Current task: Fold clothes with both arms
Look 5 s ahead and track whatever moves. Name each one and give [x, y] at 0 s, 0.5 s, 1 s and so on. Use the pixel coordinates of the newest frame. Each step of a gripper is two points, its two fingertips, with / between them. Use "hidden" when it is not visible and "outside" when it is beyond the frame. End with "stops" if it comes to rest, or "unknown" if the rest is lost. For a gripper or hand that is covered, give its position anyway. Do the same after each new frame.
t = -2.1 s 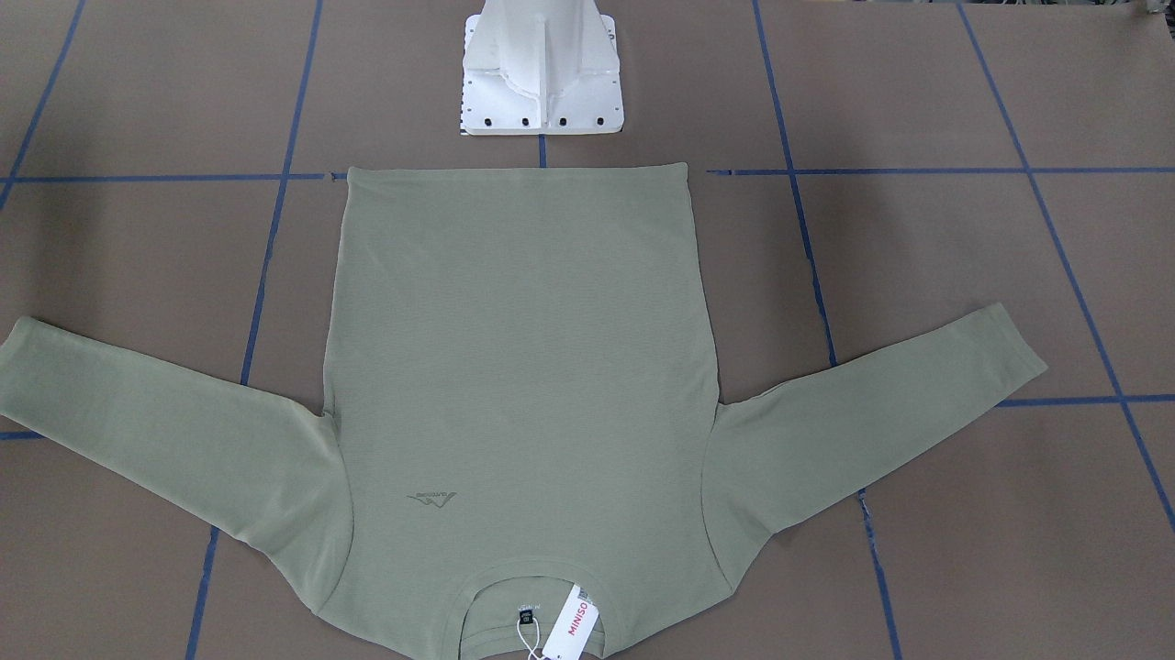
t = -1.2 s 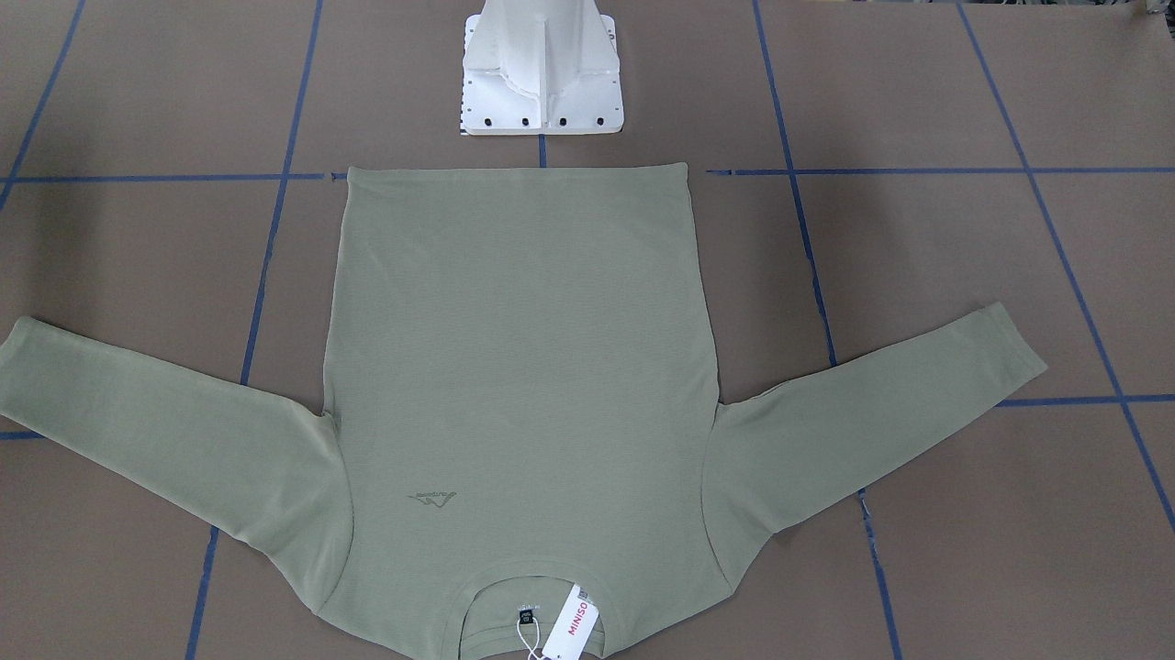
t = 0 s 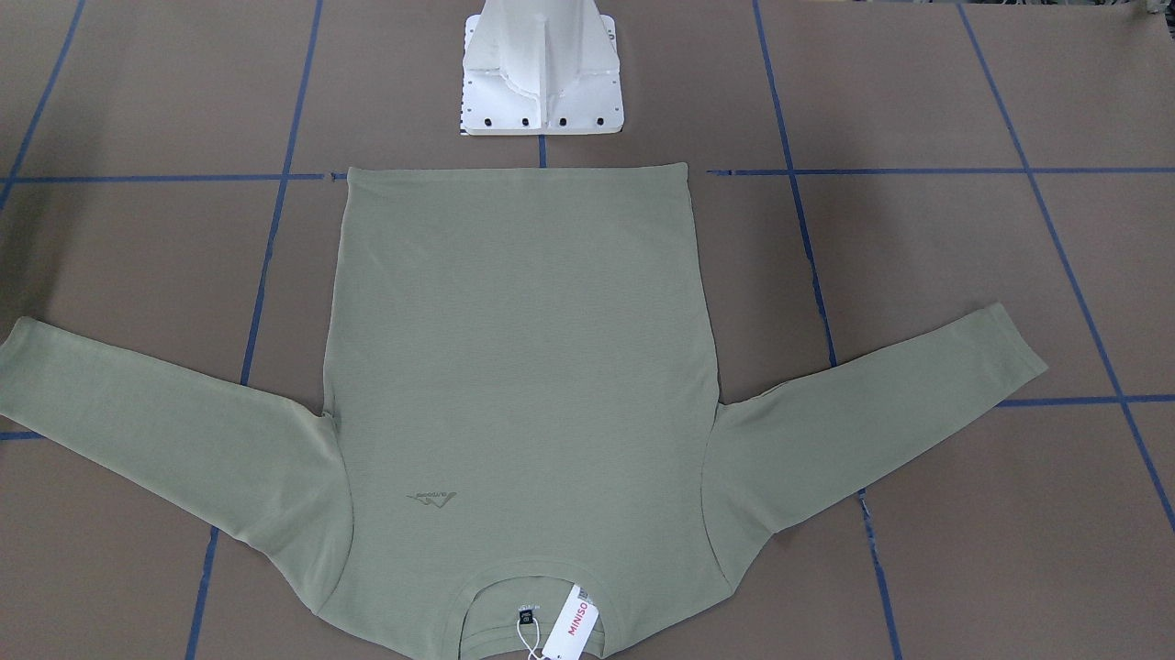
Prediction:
olive green long-sleeve shirt: [520, 425] [520, 425] [520, 425] [520, 425] [521, 425] [523, 425] [532, 425] [549, 422] [566, 420] [576, 418] [576, 418]
robot's left gripper: outside outside outside outside outside outside outside outside outside outside outside/[1123, 242]
robot's right gripper: outside outside [1, 375]/outside outside outside outside [116, 389]/[115, 389] [414, 406]/[413, 406] [648, 399]/[647, 399] [719, 398]/[705, 398] [741, 397]/[670, 394]

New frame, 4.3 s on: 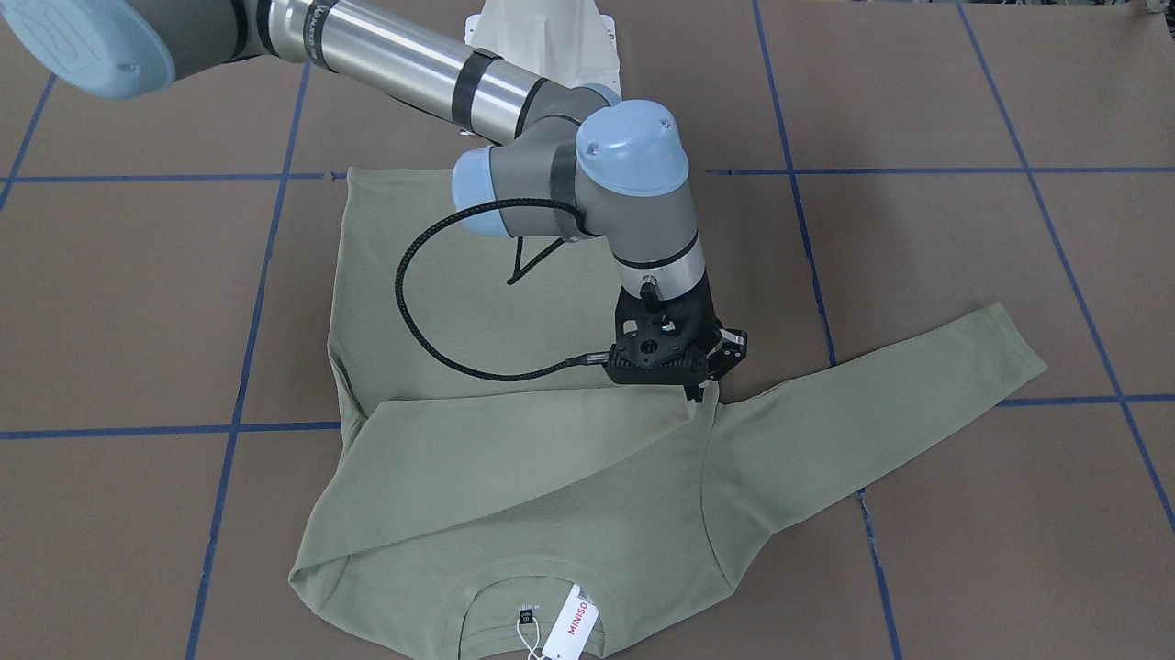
olive green long-sleeve shirt: [576, 418] [576, 418] [576, 418] [576, 418] [576, 418] [576, 418] [576, 418] [574, 419] [568, 421] [557, 421] [542, 420]
robot's left gripper: outside outside/[1169, 219] [1139, 307]/[1075, 296] [1100, 359]/[1044, 353] [1062, 363]/[1015, 359] [1050, 363]/[1011, 361] [1050, 365]/[1018, 364] [1036, 366]/[1030, 366] [1009, 361]/[1008, 361] [806, 337]/[806, 337] [536, 360]/[535, 360]
robot's right gripper: [695, 402]/[693, 402] [751, 394]/[697, 393] [641, 408]/[568, 400] [391, 400]/[327, 384] [289, 398]/[229, 379] [283, 393]/[223, 375] [281, 387]/[221, 370] [282, 386]/[221, 369] [279, 385]/[219, 367] [222, 386]/[161, 371] [172, 382]/[110, 369]

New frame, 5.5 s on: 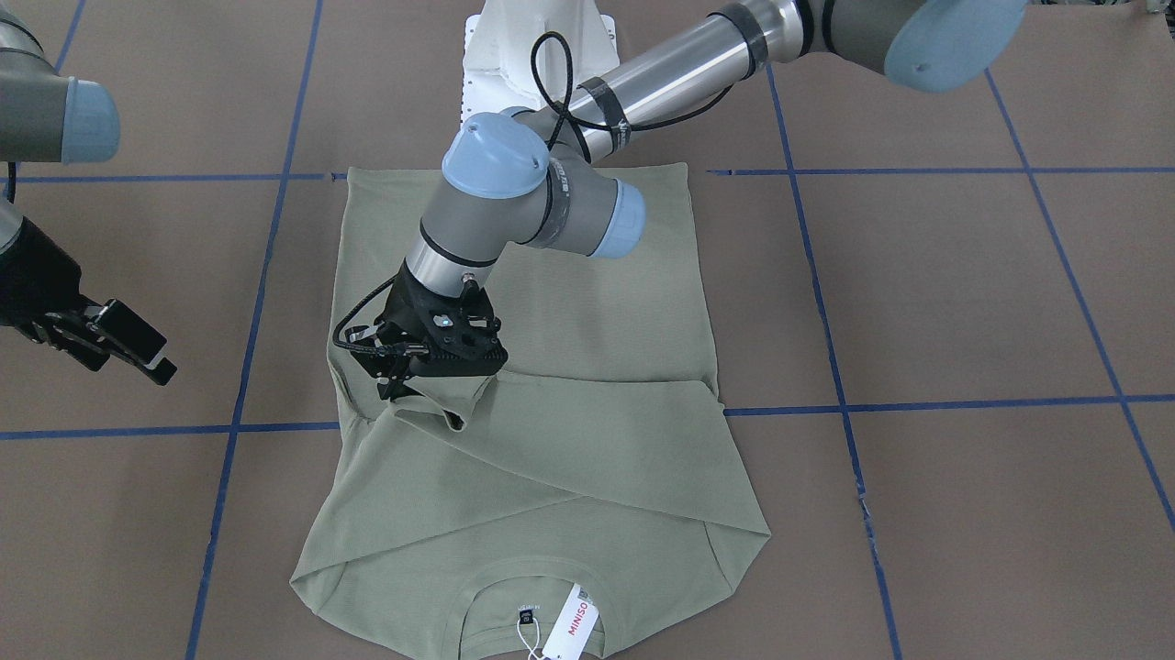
robot's left gripper: [387, 396]/[386, 396] [360, 413]/[358, 413] [368, 393]/[323, 394] [510, 327]/[463, 324] [647, 282]/[607, 275] [693, 278]/[654, 272] [696, 279]/[656, 272] [696, 278]/[655, 272] [695, 278]/[655, 272] [694, 280]/[655, 276] [664, 224]/[630, 228]
robot's right gripper: [167, 378]/[105, 365] [168, 374]/[106, 361] [180, 369]/[118, 358] [275, 331]/[214, 321] [373, 232]/[321, 222] [392, 173]/[347, 164] [383, 173]/[344, 163] [378, 182]/[341, 172] [368, 185]/[345, 179] [360, 180]/[358, 179] [365, 173]/[363, 173]

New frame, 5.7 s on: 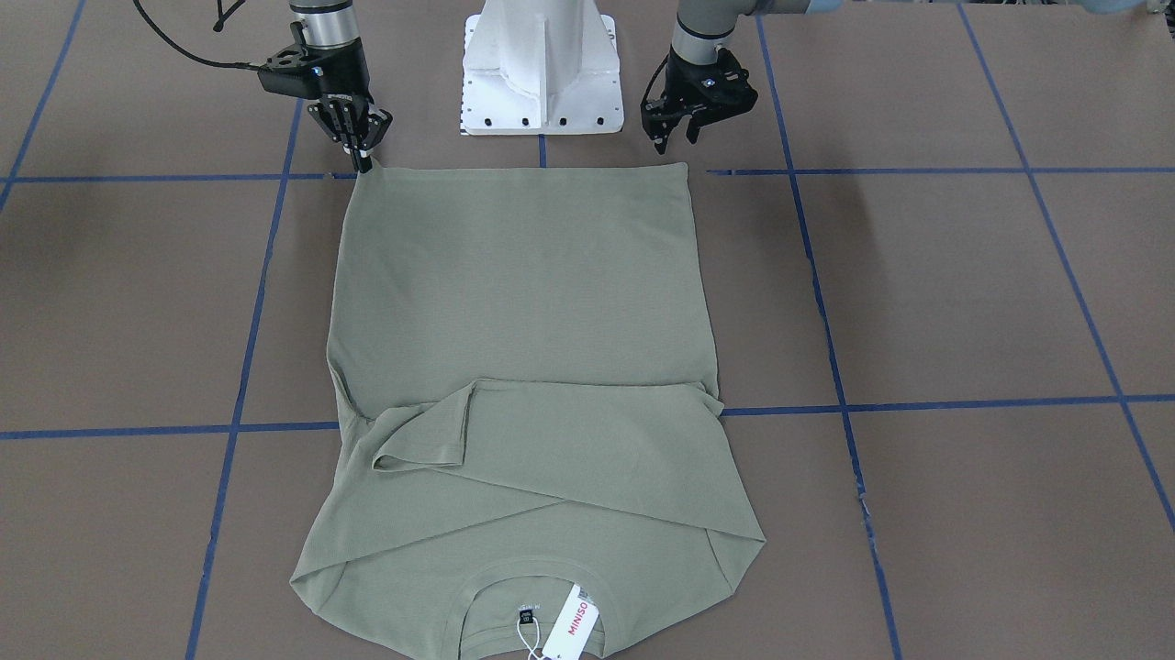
olive green long-sleeve shirt: [525, 418] [525, 418] [525, 418] [525, 418] [525, 418] [525, 418] [526, 395] [526, 363] [527, 352] [529, 358] [533, 393]
robot's left gripper: [687, 147]/[658, 157] [691, 158]/[664, 167] [690, 164]/[665, 172] [688, 166]/[666, 173] [688, 169]/[668, 175] [681, 172]/[674, 175] [670, 154]/[669, 155] [658, 94]/[657, 94] [658, 54]/[657, 54] [666, 101]/[665, 101] [721, 250]/[720, 250]
robot's right gripper: [366, 173]/[365, 172] [365, 173]/[364, 173] [366, 174]/[364, 173] [364, 174]/[363, 174] [364, 174]/[362, 174] [364, 174]/[362, 174] [367, 169]/[366, 168] [384, 116]/[383, 115] [380, 83]/[378, 83] [368, 137]/[366, 137] [341, 284]/[339, 283]

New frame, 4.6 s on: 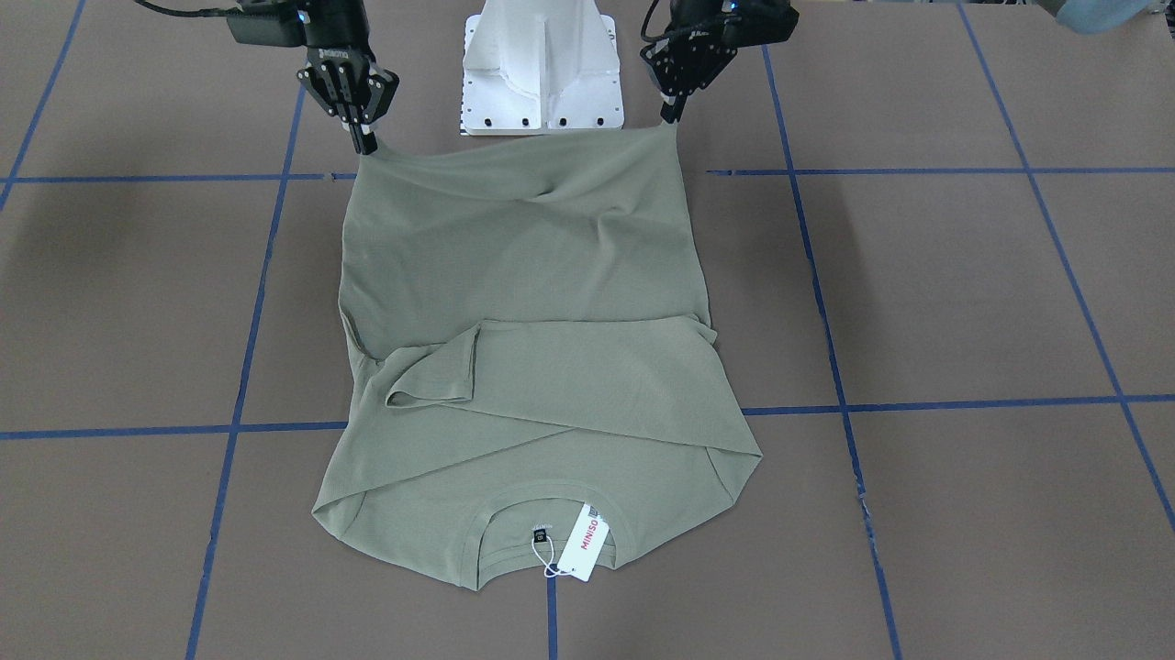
olive green long-sleeve shirt: [529, 359] [534, 399] [538, 426] [537, 428] [536, 430] [536, 431] [536, 431] [536, 431] [536, 431] [529, 419] [512, 391]
robot's left gripper: [667, 117]/[666, 117] [732, 274]/[731, 274] [781, 414]/[780, 414] [767, 478]/[766, 478] [763, 487]/[762, 488] [768, 488]/[753, 494] [764, 480]/[743, 486] [766, 468]/[744, 474] [766, 468]/[744, 474] [766, 468]/[745, 473] [755, 442]/[733, 446]
robot's right gripper: [369, 153]/[367, 153] [334, 305]/[331, 304] [327, 449]/[325, 448] [324, 498]/[322, 497] [307, 512]/[305, 511] [338, 505]/[316, 496] [354, 393]/[314, 381] [359, 332]/[324, 316] [365, 324]/[336, 310] [351, 317]/[350, 317] [352, 268]/[351, 267]

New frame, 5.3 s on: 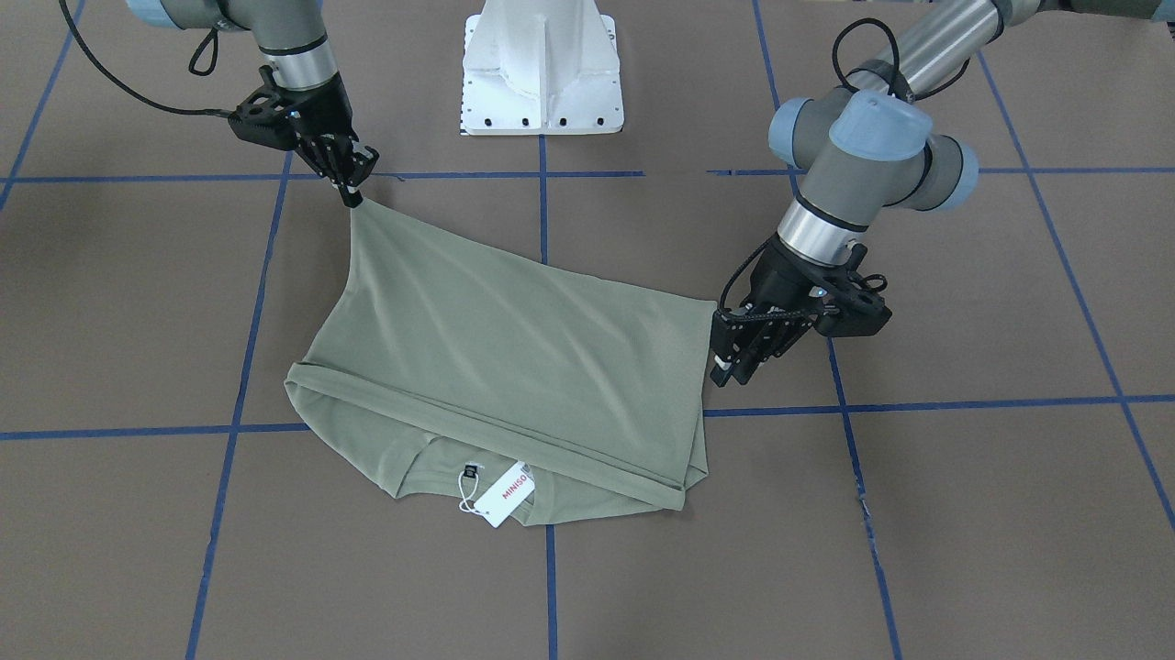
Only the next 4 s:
olive green long-sleeve shirt: [503, 376] [463, 318] [450, 276] [444, 257] stops
robot's left gripper: [739, 393]/[718, 395] [746, 303]/[720, 302] [730, 236]/[684, 242] [665, 227]/[619, 242] [667, 264]/[627, 280] [666, 264]/[633, 278] [646, 242]/[617, 253] [643, 252]/[622, 260] [650, 284]/[650, 284]
robot's right gripper: [356, 210]/[355, 209] [356, 137]/[356, 136] [375, 74]/[374, 74] [386, 58]/[359, 53] [380, 84]/[328, 73] [375, 95]/[324, 82] [376, 113]/[326, 99] [378, 134]/[329, 118] [377, 138]/[328, 122]

